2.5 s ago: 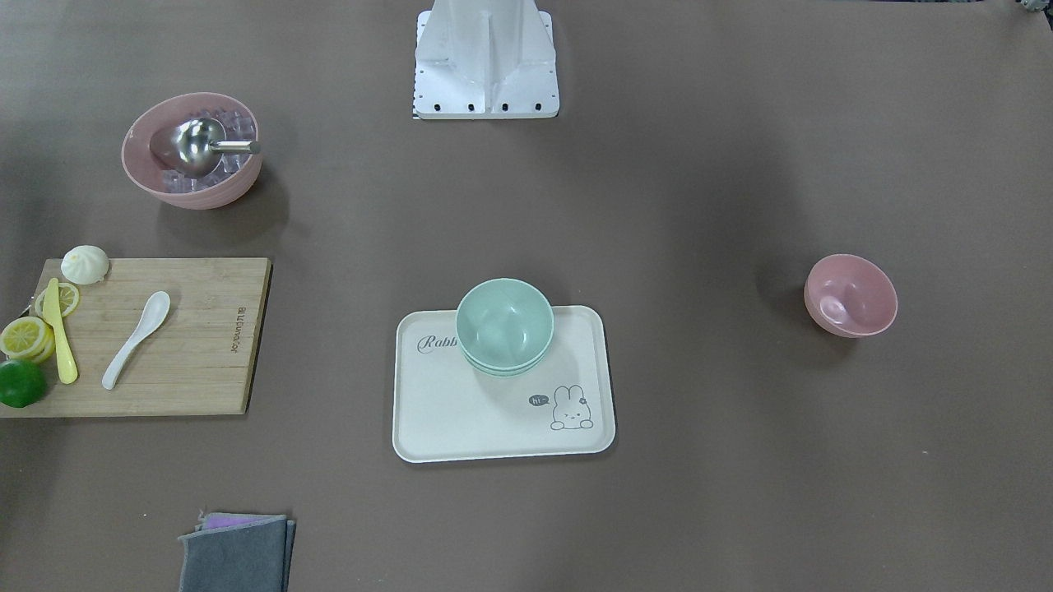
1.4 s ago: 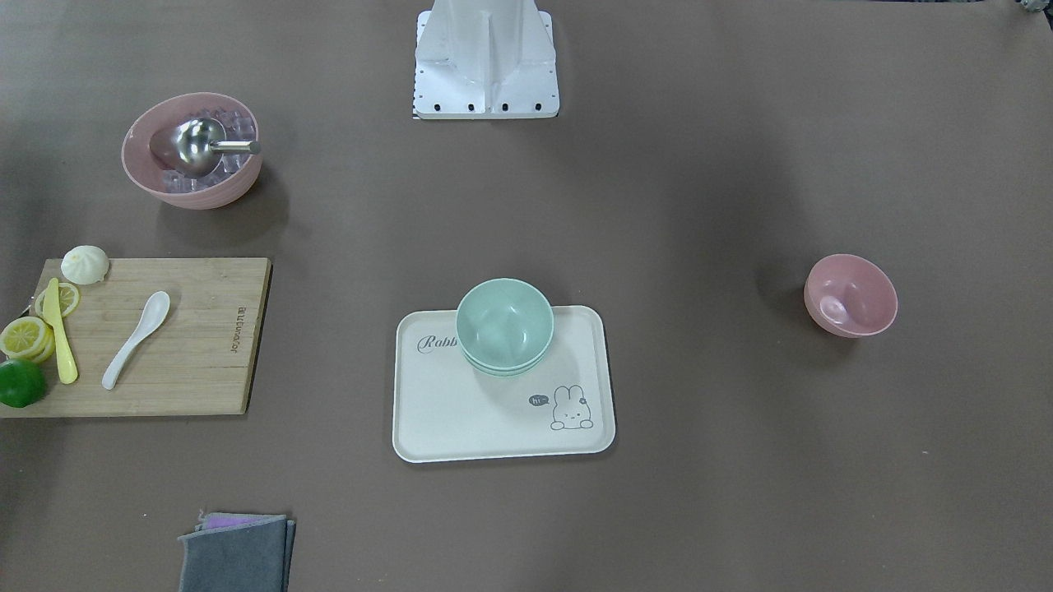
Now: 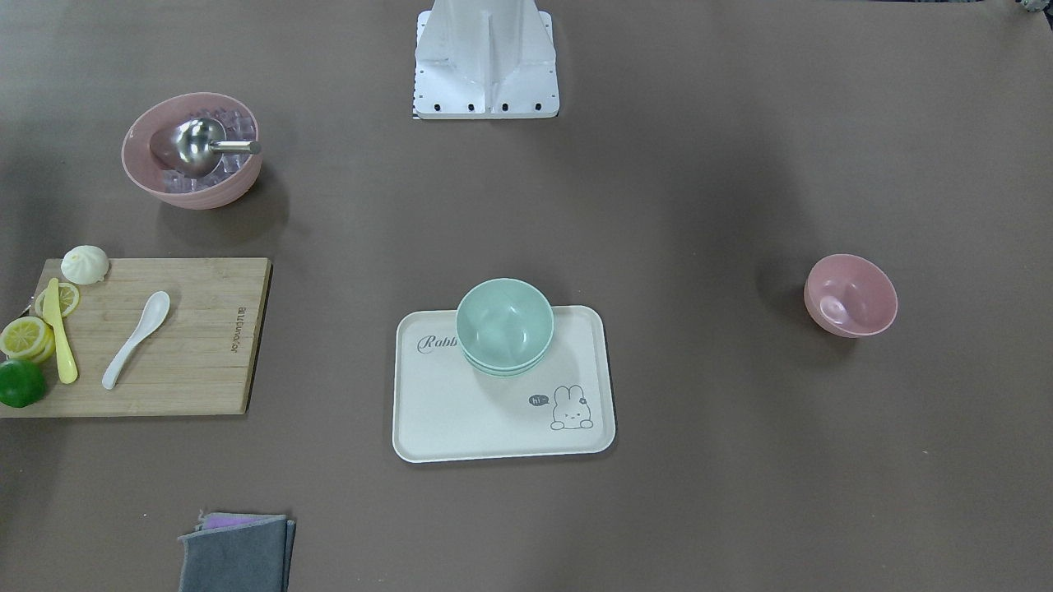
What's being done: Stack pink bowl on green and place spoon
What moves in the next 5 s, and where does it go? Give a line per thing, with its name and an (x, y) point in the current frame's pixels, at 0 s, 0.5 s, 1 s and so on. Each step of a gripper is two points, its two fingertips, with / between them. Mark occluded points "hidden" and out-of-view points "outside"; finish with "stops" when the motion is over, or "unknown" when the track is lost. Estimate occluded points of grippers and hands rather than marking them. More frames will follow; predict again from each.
small pink bowl: (851, 296) (851, 296) (851, 296) (851, 296) (851, 296) (848, 297) (842, 299) (836, 302) (754, 311) (646, 316) (567, 314)
robot's left gripper: outside outside outside/(1021, 239) (1009, 270)/(954, 267) (947, 293)/(901, 288) (922, 297)/(884, 293) (906, 296)/(883, 294) (886, 302)/(885, 302) (806, 312)/(804, 312) (670, 314)/(667, 314) (622, 311)/(619, 311)
robot's right gripper: outside outside outside outside (24, 310)/outside (28, 311)/outside (29, 311)/outside (34, 314)/outside (102, 320)/(34, 326) (141, 330)/(80, 332) (146, 343)/(98, 339)

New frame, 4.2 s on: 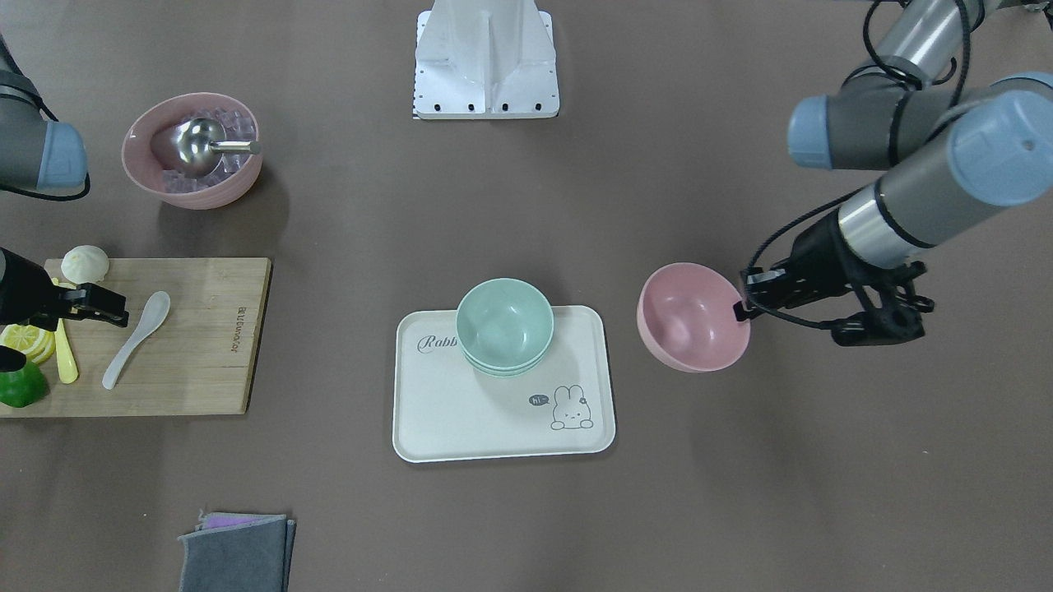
small pink bowl: (693, 317) (602, 315) (561, 313) (547, 312) (530, 315) (513, 318) stops
white spoon: (137, 337) (137, 337) (137, 337) (140, 338) (152, 341) (164, 344) (186, 350) (249, 353) (351, 347) (453, 341) (484, 338)
robot's left gripper: (746, 314)/(743, 314) (636, 312)/(633, 312) (612, 309)/(609, 309) (599, 306)/(596, 306) (579, 301)/(577, 301) (560, 303)/(554, 303) (610, 309)/(563, 306) (788, 289)/(727, 276) (872, 277)/(812, 263) (895, 274)/(835, 261) (912, 275)/(852, 264)
robot's right gripper: (125, 321)/(59, 326) (147, 340)/(90, 339) (147, 343)/(100, 337) (146, 341)/(117, 338) (145, 339)/(133, 338) (163, 345)/(152, 343) (209, 363)/(198, 360) (349, 352)/(339, 346) (474, 328)/(463, 322) (505, 329)/(493, 321) (414, 351)/(364, 327)

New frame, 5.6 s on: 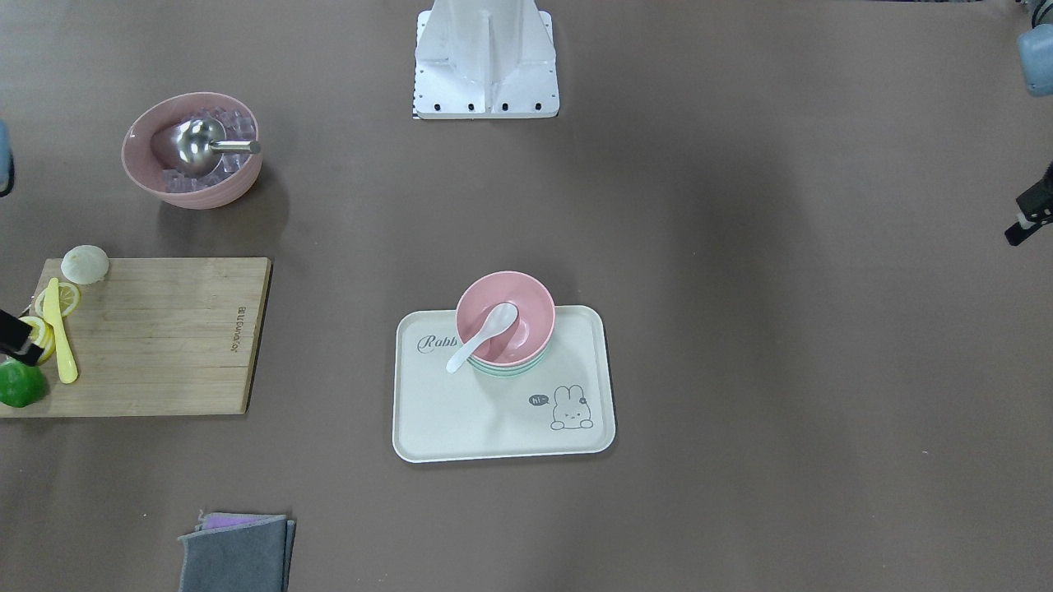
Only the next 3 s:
robot's left gripper: outside/(1014, 240) outside outside stops
robot's right gripper: (37, 359)/outside outside outside stops

